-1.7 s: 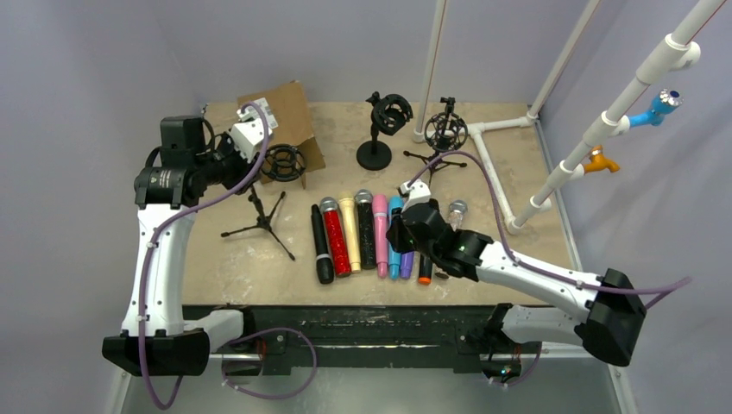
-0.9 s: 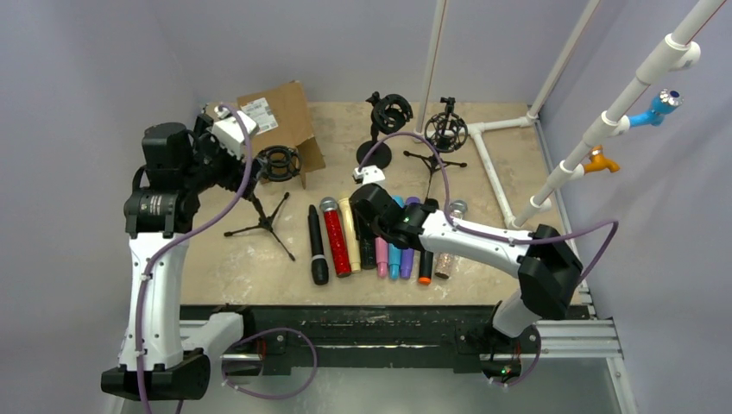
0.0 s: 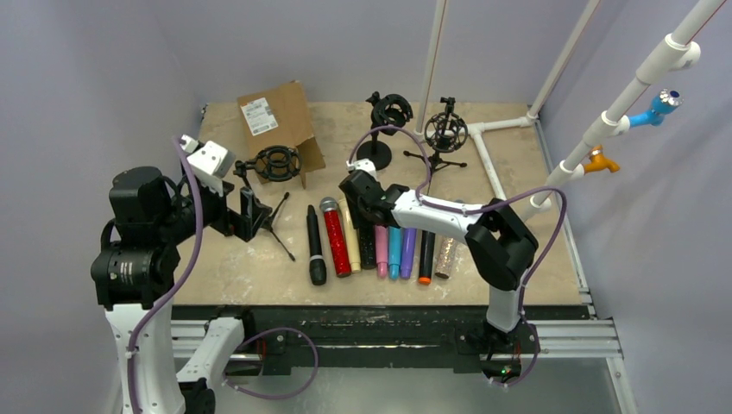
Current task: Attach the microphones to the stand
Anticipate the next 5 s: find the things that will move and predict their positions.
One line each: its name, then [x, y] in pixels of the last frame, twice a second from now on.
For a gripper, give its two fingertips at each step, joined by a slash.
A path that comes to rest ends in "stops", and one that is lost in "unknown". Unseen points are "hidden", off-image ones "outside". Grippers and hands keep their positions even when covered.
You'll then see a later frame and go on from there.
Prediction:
black glitter microphone with silver head: [366, 230] [364, 229] [362, 228] [361, 227] [357, 213] [329, 148] [285, 155] [268, 158] [269, 158] [274, 152] [296, 112]
black microphone with white ring: [316, 245] [315, 245] [314, 245] [308, 246] [301, 247] stops
robot's left gripper: [234, 185]/[271, 206] [236, 188]/[272, 212] [239, 191]/[274, 215] [239, 194]/[274, 219] [241, 195]/[275, 220] [254, 193]/[284, 221] [276, 188]/[296, 216] [280, 196]/[287, 206] [275, 194]/[284, 206] [252, 179]/[283, 207] [226, 181]/[252, 193]
robot's right gripper: [359, 219]/[373, 215] [357, 224]/[371, 220] [353, 222]/[366, 218] [352, 227]/[367, 222] [355, 222]/[366, 219] [321, 131]/[336, 127] [264, 160]/[280, 152] [249, 164]/[265, 155] [250, 164]/[266, 151] [257, 147]/[270, 137] [293, 88]/[308, 83]

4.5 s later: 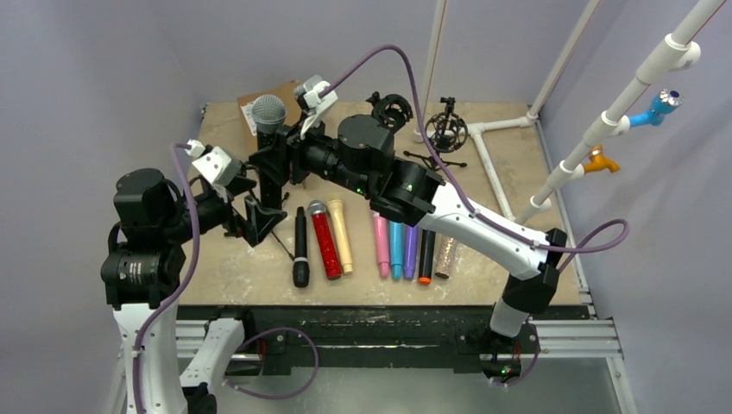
black glitter microphone with silver head: [270, 158] [296, 113] [293, 108] [288, 115] [282, 121] [282, 122] [284, 135] [283, 142] [281, 144] [286, 137] [292, 133]
black tripod stand with shock mount: [264, 201] [264, 201] [264, 201] [264, 201] [264, 202] [264, 202] [263, 203] [265, 199] [269, 191] [276, 182] [282, 177]
black microphone with white ring: [301, 247] [301, 247] [301, 247] [301, 247] [301, 247] [301, 247] [301, 247] [302, 247] [305, 247] [315, 245] [322, 244]
robot's left gripper: [256, 181]/[285, 210] [226, 180]/[255, 194] [233, 179]/[253, 188] [237, 182]/[252, 189] [235, 180]/[249, 186] [232, 177]/[255, 186] [247, 180]/[258, 184] [250, 177]/[256, 179] [263, 164]/[268, 166] [275, 151]/[279, 154] [281, 148]/[286, 151]
robot's right gripper: [254, 153]/[267, 143] [294, 89]/[309, 84] [278, 101]/[292, 95] [275, 106]/[289, 101] [263, 117]/[278, 109] [266, 116]/[281, 109] [271, 135]/[285, 128] [266, 155]/[280, 148] [273, 157]/[292, 147] [286, 164]/[320, 146] [287, 96]/[325, 77]

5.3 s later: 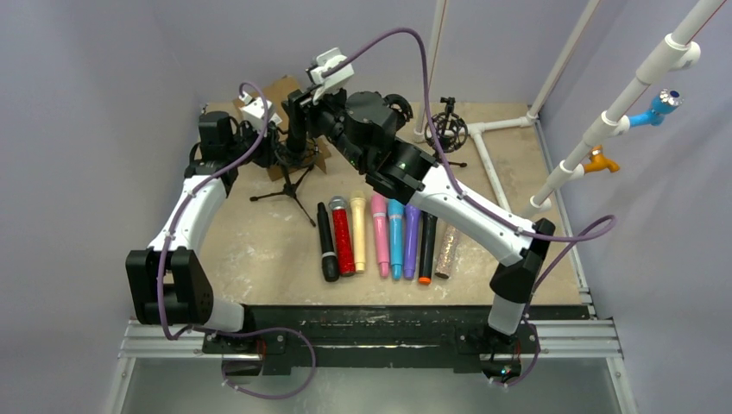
black glitter microphone with silver head: [296, 133] [299, 135] [302, 140] [302, 143] [302, 143] [302, 143] [302, 143] [302, 143] [303, 143] [303, 143] [309, 143]
cardboard box: [281, 127] [281, 127] [281, 127] [281, 127] [281, 127] [279, 125] [278, 125] [275, 125] [269, 123] stops
robot's left gripper: [283, 147]/[288, 149] [285, 146]/[290, 149] [273, 166]/[296, 175] [247, 160]/[274, 168] [243, 146]/[271, 156] [222, 148]/[252, 158] [197, 156]/[230, 160] [243, 146]/[272, 156] [230, 138]/[259, 150] [196, 151]/[226, 158] [255, 162]/[281, 175]
robot's right gripper: [284, 101]/[307, 88] [288, 114]/[306, 104] [294, 118]/[326, 102] [313, 122]/[346, 108] [320, 144]/[350, 132] [320, 150]/[347, 139] [324, 155]/[350, 144] [325, 158]/[351, 147] [325, 158]/[349, 148] [325, 163]/[349, 152] [326, 166]/[350, 155]

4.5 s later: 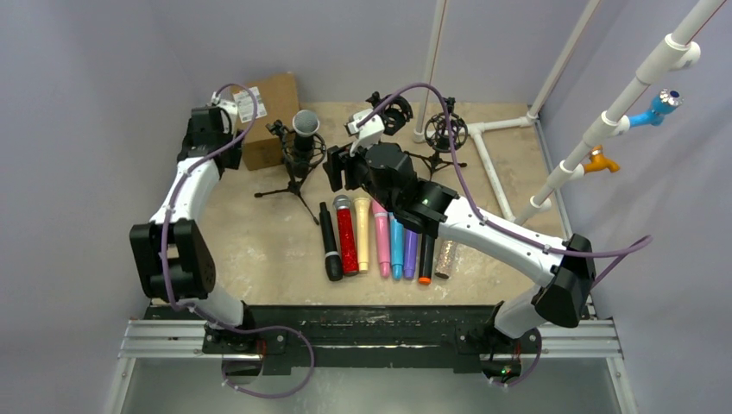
black glitter microphone with silver head: [303, 143] [310, 143] [320, 134] [322, 122] [321, 121] [315, 127] stops
black tripod stand with shock mount: [292, 174] [294, 173] [299, 167] [306, 157] stops
cardboard box: [268, 121] [268, 121] [267, 121] [265, 119] [265, 119] [265, 119] [265, 119] [265, 120] [256, 127] [243, 135] [231, 143]
robot's left gripper: [197, 152]/[227, 159] [257, 163]/[283, 175] [280, 151]/[298, 159] [294, 142]/[303, 145] [270, 136]/[297, 146] [254, 149]/[283, 156] [252, 144]/[282, 146] [256, 126]/[285, 128] [255, 125]/[283, 135] [205, 142]/[236, 152] [183, 146]/[220, 153]
robot's right gripper: [325, 163]/[349, 153] [326, 166]/[350, 155] [327, 165]/[351, 154] [327, 165]/[349, 155] [327, 166]/[349, 156] [328, 168]/[351, 158] [328, 170]/[350, 160] [328, 171]/[350, 161] [326, 176]/[348, 166] [327, 177]/[348, 167] [343, 172]/[365, 163]

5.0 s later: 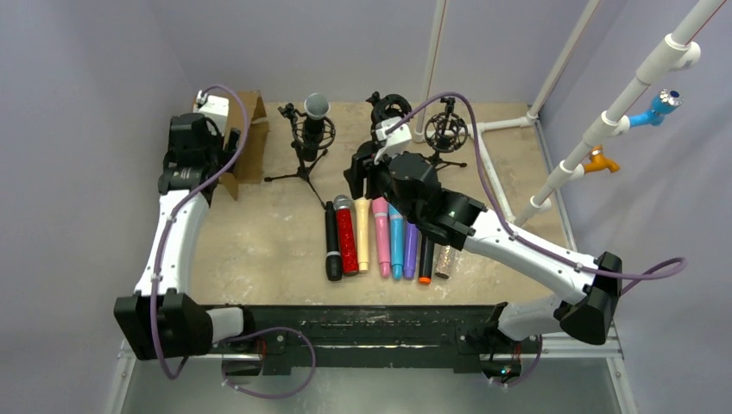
blue microphone: [397, 238] [397, 238] [397, 238] [397, 238] [396, 237] [395, 235] [389, 228] [355, 203] [317, 191] [304, 185] [300, 179]
robot's left gripper: [184, 148]/[221, 155] [230, 178]/[265, 194] [249, 195]/[278, 211] [244, 198]/[275, 213] [241, 198]/[273, 213] [241, 199]/[273, 214] [248, 200]/[278, 216] [276, 199]/[297, 217] [308, 211]/[318, 235] [313, 214]/[315, 221] [304, 204]/[309, 213]
robot's right gripper: [346, 171]/[369, 163] [374, 182]/[395, 178] [389, 235]/[403, 232] [384, 232]/[393, 231] [389, 230]/[400, 228] [387, 230]/[399, 229] [386, 222]/[397, 221] [351, 196]/[363, 194] [308, 190]/[322, 186] [296, 186]/[310, 182] [287, 177]/[302, 171]

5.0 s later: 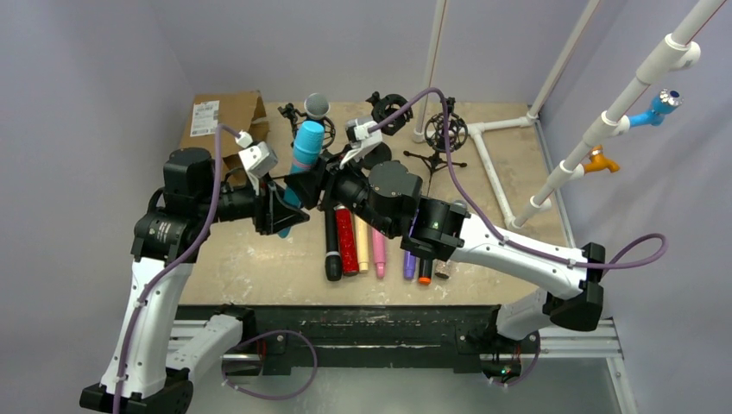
blue microphone: [300, 178] [297, 180] [372, 102] [389, 92] [404, 83] [400, 87] [397, 93] [393, 95] [381, 91] [380, 95] [383, 103]
black round-base microphone stand: [383, 130] [383, 130] [383, 130] [383, 130] [383, 130] [383, 130] [383, 130] [379, 130] [368, 129] stops
robot's left gripper: [304, 205]/[309, 214] [298, 201]/[311, 227] [282, 188]/[305, 216] [276, 188]/[302, 214] [275, 186]/[301, 212] [274, 185]/[300, 211] [270, 185]/[297, 211] stops
robot's right gripper: [286, 177]/[300, 171] [278, 178]/[290, 173] [353, 94]/[369, 91] [396, 54]/[412, 55] [400, 68]/[415, 69] [397, 75]/[411, 76] [393, 85]/[406, 86] [387, 87]/[400, 89] [373, 83]/[385, 86] [368, 92]/[388, 95] [369, 92]/[400, 95]

